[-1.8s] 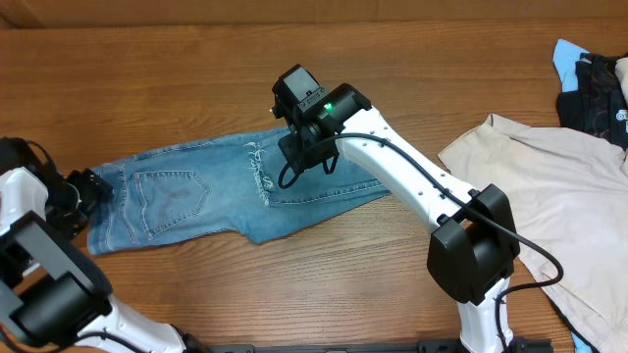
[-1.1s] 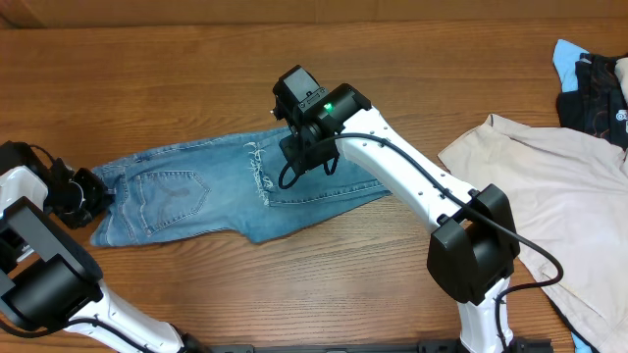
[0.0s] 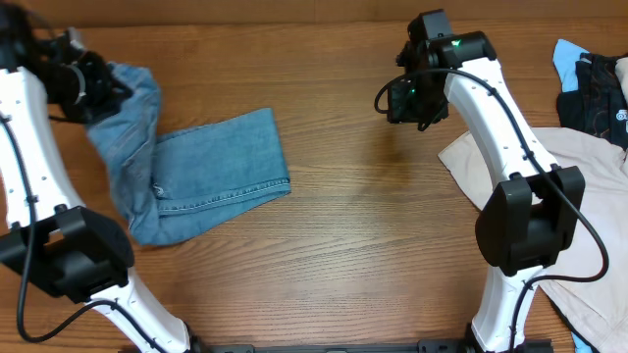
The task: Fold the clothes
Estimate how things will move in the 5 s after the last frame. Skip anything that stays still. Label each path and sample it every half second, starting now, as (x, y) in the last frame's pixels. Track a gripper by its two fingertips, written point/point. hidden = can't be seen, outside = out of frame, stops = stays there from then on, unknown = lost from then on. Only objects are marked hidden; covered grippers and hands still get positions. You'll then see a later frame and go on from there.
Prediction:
blue denim jeans: (187, 167) (201, 163) (204, 167) (204, 172) (204, 172) (204, 172) (207, 171) (209, 171) (216, 182) (227, 199) (227, 199)
robot's left gripper: (129, 93)/(130, 92) (186, 86)/(187, 85) (210, 90)/(226, 83) (180, 101)/(198, 95) (139, 121)/(158, 115) (131, 142)/(148, 135) (127, 135)/(151, 125) (122, 106)/(155, 94) (157, 167)/(167, 165) (169, 223)/(177, 220) (150, 151)/(187, 131)
robot's right gripper: (387, 119)/(406, 119) (327, 141)/(342, 136) (327, 151)/(342, 146) (319, 149)/(334, 145) (250, 137)/(258, 134) (261, 184)/(273, 181) (290, 173)/(303, 169) (293, 170)/(306, 166) (296, 162)/(308, 158) (332, 146)/(348, 142) (285, 140)/(300, 137)

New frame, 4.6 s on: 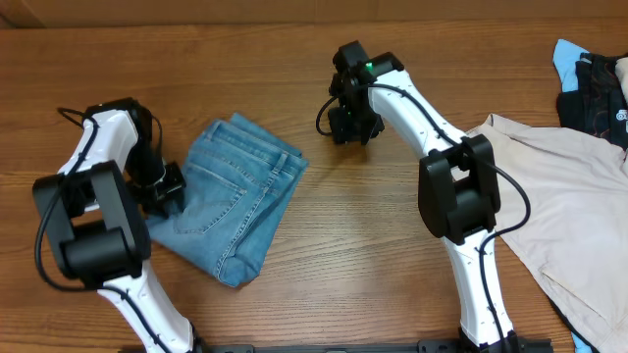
blue denim jeans: (227, 199) (227, 199) (227, 199) (228, 199) (235, 199) (193, 195) (134, 184) (106, 176) stops
robot's left gripper: (170, 216)/(183, 210) (156, 144)/(192, 126) (188, 134)/(224, 127) (196, 140)/(230, 133) (239, 142)/(240, 141) (193, 144)/(194, 143) (71, 118)/(74, 116) (55, 141)/(92, 112) (162, 147)/(163, 147) (184, 209)/(184, 209) (156, 199)/(156, 199)
robot's right gripper: (336, 142)/(351, 139) (274, 146)/(288, 143) (267, 183)/(281, 179) (268, 183)/(283, 178) (272, 182)/(288, 178) (346, 117)/(366, 117) (356, 111)/(376, 111) (357, 114)/(378, 114) stops

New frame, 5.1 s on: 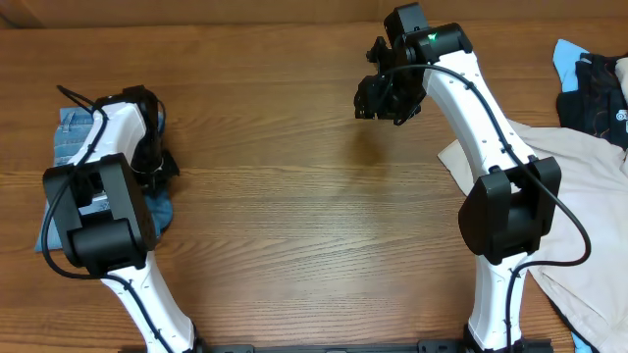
blue denim jeans: (106, 176) (96, 172) (86, 169) (83, 168) (78, 167) (72, 166) stops
robot's left gripper: (154, 195)/(154, 195) (137, 181)/(137, 181) (128, 167)/(128, 167) (165, 196)/(165, 196) (120, 222)/(120, 222) (131, 190)/(131, 190) (163, 139)/(208, 130) (177, 149)/(223, 138) (168, 161)/(219, 152) (152, 195)/(208, 190) (131, 241)/(185, 216)
robot's right gripper: (358, 116)/(378, 116) (358, 116)/(378, 116) (358, 117)/(378, 116) (358, 117)/(379, 117) (358, 118)/(379, 118) (359, 119)/(379, 119) (374, 106)/(414, 111) (430, 103)/(470, 118) (483, 83)/(537, 97) (476, 160)/(530, 170) (473, 204)/(528, 212)

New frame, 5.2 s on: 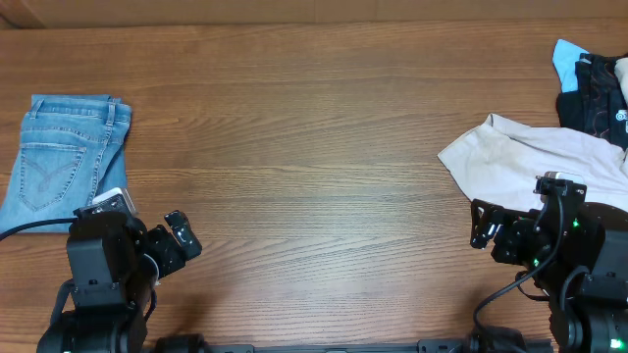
robot's left gripper: (131, 242)/(184, 216) (131, 243)/(184, 216) (124, 244)/(177, 216) (115, 224)/(178, 213) (116, 224)/(178, 214) (116, 224)/(178, 214) (116, 224)/(179, 214) (117, 224)/(179, 214) (117, 224)/(179, 214) (117, 224)/(179, 214) (134, 227)/(194, 221)
robot's right gripper: (473, 204)/(528, 211) (473, 204)/(528, 211) (473, 204)/(528, 211) (472, 208)/(528, 213) (477, 215)/(535, 219) (465, 220)/(520, 220) (458, 197)/(514, 189) (452, 199)/(506, 195) stops

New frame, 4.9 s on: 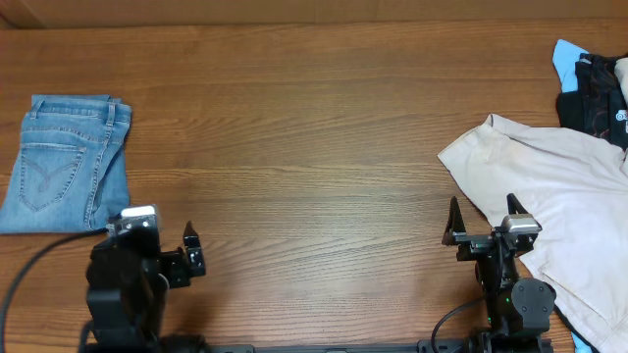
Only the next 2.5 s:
robot's left gripper: (129, 232)/(190, 224) (152, 200)/(209, 200) (164, 207)/(217, 207) stops

